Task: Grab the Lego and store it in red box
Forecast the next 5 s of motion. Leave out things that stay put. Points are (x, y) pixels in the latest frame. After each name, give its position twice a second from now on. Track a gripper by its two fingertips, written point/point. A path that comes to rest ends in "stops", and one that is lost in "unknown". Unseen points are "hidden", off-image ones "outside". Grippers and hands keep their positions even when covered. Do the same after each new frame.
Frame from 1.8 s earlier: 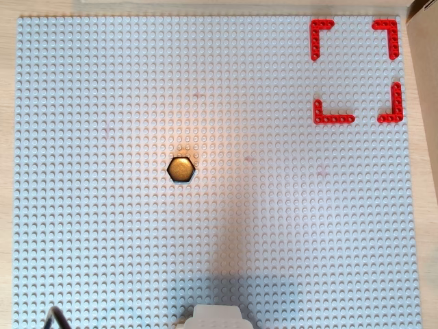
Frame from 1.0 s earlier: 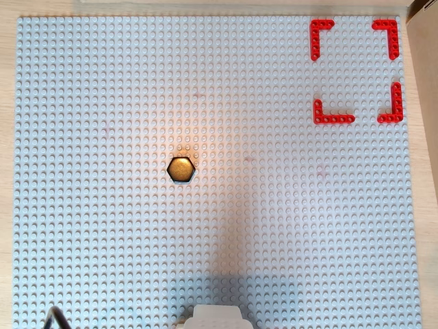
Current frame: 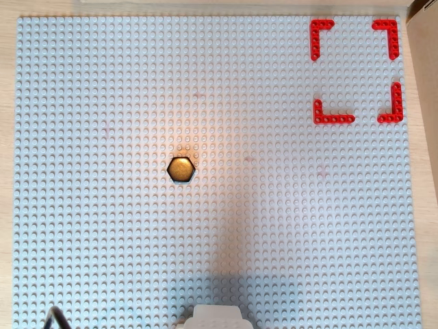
white robot gripper: outside outside outside outside (153, 326)/(207, 317) (123, 205)/(176, 195) (138, 176)/(185, 163) (151, 172)/(193, 159) (158, 169)/(198, 159) (166, 167)/(202, 159) (172, 166)/(204, 160)

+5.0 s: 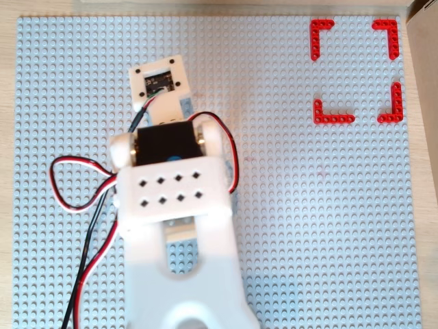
white robot gripper: (172, 166)/(204, 160) (151, 175)/(182, 167) (162, 174)/(192, 166) (167, 173)/(194, 166) (163, 169)/(192, 161) (143, 150)/(178, 141) (201, 111)/(241, 109) (275, 76)/(316, 82) (321, 58)/(358, 69) (336, 57)/(368, 69) (342, 62)/(370, 73)

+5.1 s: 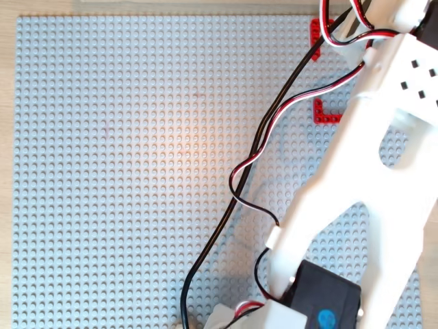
white robot gripper: (343, 63)/(371, 74) (341, 68)/(368, 79) (338, 73)/(365, 84) (341, 75)/(372, 87) (346, 63)/(382, 78) (316, 55)/(359, 68) (278, 80)/(328, 93) (253, 155)/(297, 166) (231, 242)/(266, 248) (214, 310)/(225, 310) outside

